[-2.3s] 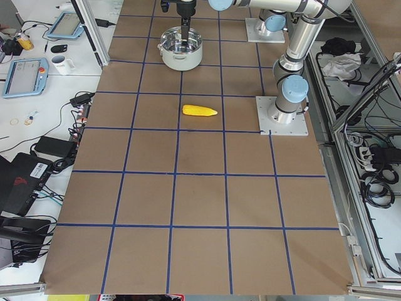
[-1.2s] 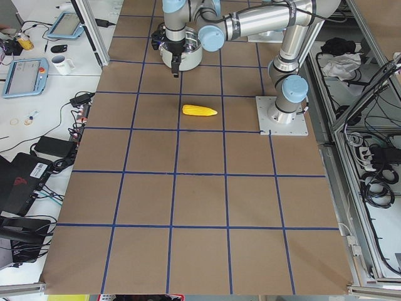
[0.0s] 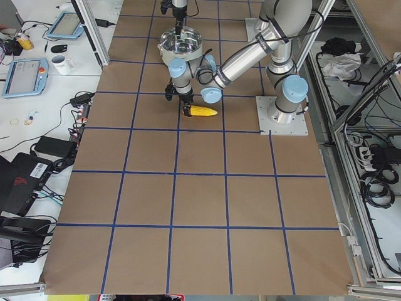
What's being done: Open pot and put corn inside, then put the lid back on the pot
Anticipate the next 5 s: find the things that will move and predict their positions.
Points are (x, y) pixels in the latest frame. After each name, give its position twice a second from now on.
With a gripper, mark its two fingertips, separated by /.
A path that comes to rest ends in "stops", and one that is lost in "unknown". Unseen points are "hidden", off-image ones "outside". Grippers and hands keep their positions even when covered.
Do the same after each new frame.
yellow corn cob: (199, 111) (199, 111) (196, 107) (193, 103) (181, 76) (183, 56) (185, 39) (182, 37) (182, 38) stops
glass pot lid: (181, 39) (181, 39) (184, 32) (188, 23) (193, 6) hidden hidden hidden hidden hidden hidden
robot's left gripper: (190, 115)/(192, 102) (191, 115)/(193, 103) (193, 115)/(194, 109) (189, 108)/(189, 103) (171, 73)/(172, 69) (176, 48)/(176, 45) (178, 41)/(179, 37) (175, 38)/(176, 35) (175, 40)/(176, 36) (174, 41)/(175, 37) (175, 41)/(176, 32)
robot's right gripper: (179, 38)/(181, 28) (179, 37)/(181, 32) (179, 32)/(180, 27) (187, 19)/(188, 14) (185, 5)/(186, 0) outside stops

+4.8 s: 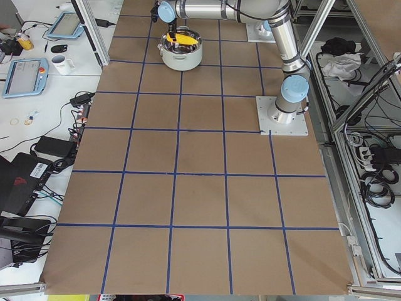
yellow corn cob: (182, 40) (181, 44) (180, 48) stops
glass pot lid: hidden hidden hidden hidden hidden (186, 30) (184, 34) (183, 38) stops
robot's left gripper: (175, 40)/(176, 34) (174, 39)/(175, 29) (168, 30)/(171, 18) (157, 32)/(160, 18) (156, 32)/(159, 19) (154, 37)/(158, 24) (155, 40)/(159, 27) (156, 46)/(160, 32) (170, 52)/(171, 39) (176, 55)/(176, 42) (182, 56)/(181, 44)
robot's right gripper: outside outside outside outside (184, 17)/(186, 12) (184, 28)/(186, 22) (181, 35)/(183, 30) (181, 37)/(183, 31) stops

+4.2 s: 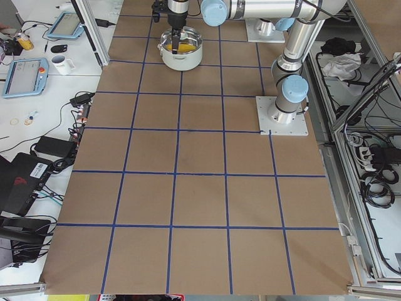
robot's left gripper: (174, 53)/(175, 40) (180, 57)/(179, 45) (185, 54)/(184, 41) (185, 49)/(184, 36) (185, 50)/(184, 37) (185, 50)/(184, 37) (184, 50)/(184, 36) (184, 49)/(184, 36) stops
robot's right gripper: (179, 36)/(181, 31) (178, 36)/(180, 31) (178, 36)/(180, 31) (178, 36)/(180, 31) (178, 37)/(180, 31) (179, 37)/(181, 32) (179, 37)/(181, 32) (179, 37)/(181, 30) (179, 29)/(182, 18) (189, 14)/(191, 3) outside

